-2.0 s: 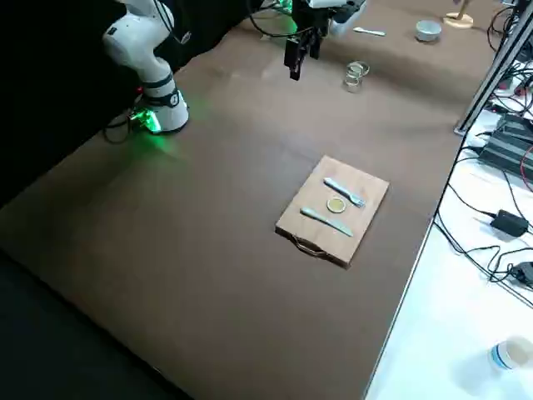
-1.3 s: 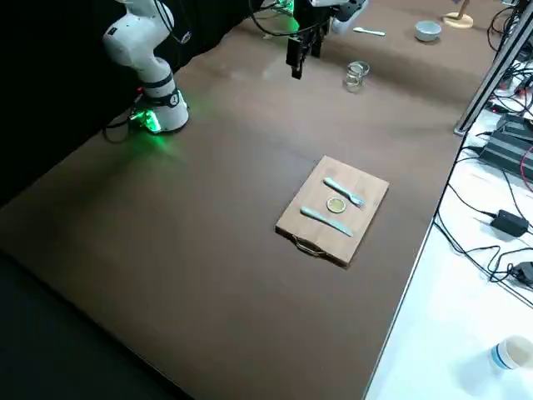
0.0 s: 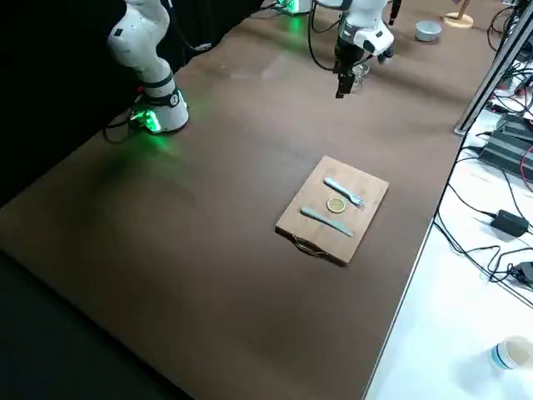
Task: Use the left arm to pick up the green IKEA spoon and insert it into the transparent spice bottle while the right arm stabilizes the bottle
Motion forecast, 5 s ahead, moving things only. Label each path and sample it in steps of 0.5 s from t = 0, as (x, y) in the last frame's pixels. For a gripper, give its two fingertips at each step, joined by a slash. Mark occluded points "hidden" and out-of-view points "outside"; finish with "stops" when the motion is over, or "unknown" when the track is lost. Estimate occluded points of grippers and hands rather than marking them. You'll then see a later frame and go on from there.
light green spoon: hidden hidden hidden (371, 31) (373, 29) (376, 27) (386, 14) (385, 14) (383, 17) stops
robot's left gripper: (392, 24)/(393, 15) (380, 38)/(382, 30) (379, 40)/(380, 32) (379, 37)/(380, 34) (379, 36)/(380, 35) (389, 32)/(389, 30) (402, 18)/(402, 17) (401, 20)/(401, 19) stops
robot's right gripper: (338, 97)/(336, 74) (348, 89)/(330, 69) (345, 89)/(325, 78) (348, 84)/(328, 77) (352, 87)/(332, 81) (356, 89)/(337, 82) (361, 89)/(342, 82) (361, 89)/(342, 82) (358, 86)/(339, 79) stops

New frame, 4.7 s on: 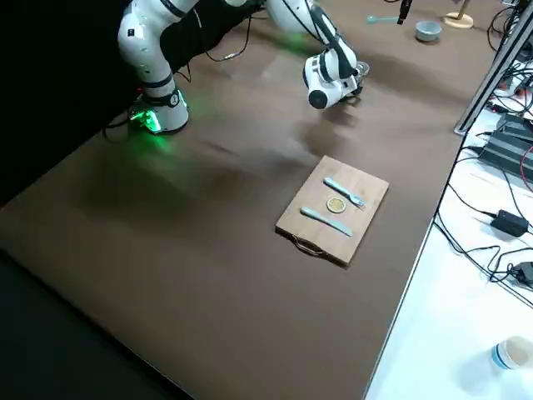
light green spoon: (383, 19) (381, 21) (379, 22) (377, 24) (372, 28) (367, 33) (364, 37) (362, 42) (361, 46) (360, 51) (358, 56)
robot's left gripper: (400, 24)/(400, 23) (398, 23)/(398, 22) (392, 28)/(393, 28) (390, 25)/(392, 25) (380, 20)/(382, 21) (378, 23)/(380, 26) (377, 27)/(379, 29) (374, 29)/(376, 31) (368, 34)/(370, 36) (367, 37)/(368, 39) (364, 43)/(366, 45)

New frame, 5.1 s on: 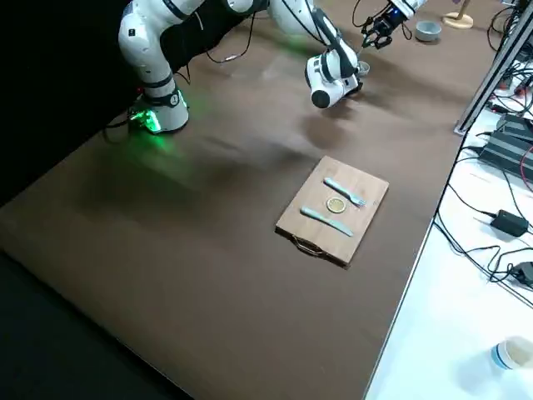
robot's left gripper: (364, 44)/(366, 46) (359, 39)/(371, 51) (367, 24)/(382, 42) outside/(408, 4) outside outside outside outside outside outside outside
robot's right gripper: (358, 80)/(340, 73) (358, 80)/(340, 73) (358, 81)/(340, 74) (358, 88)/(339, 82) (352, 100)/(334, 91) (356, 100)/(339, 86) (358, 106)/(344, 85) (362, 115)/(352, 89) (362, 106)/(358, 79) (344, 83)/(353, 57) (317, 75)/(330, 55)

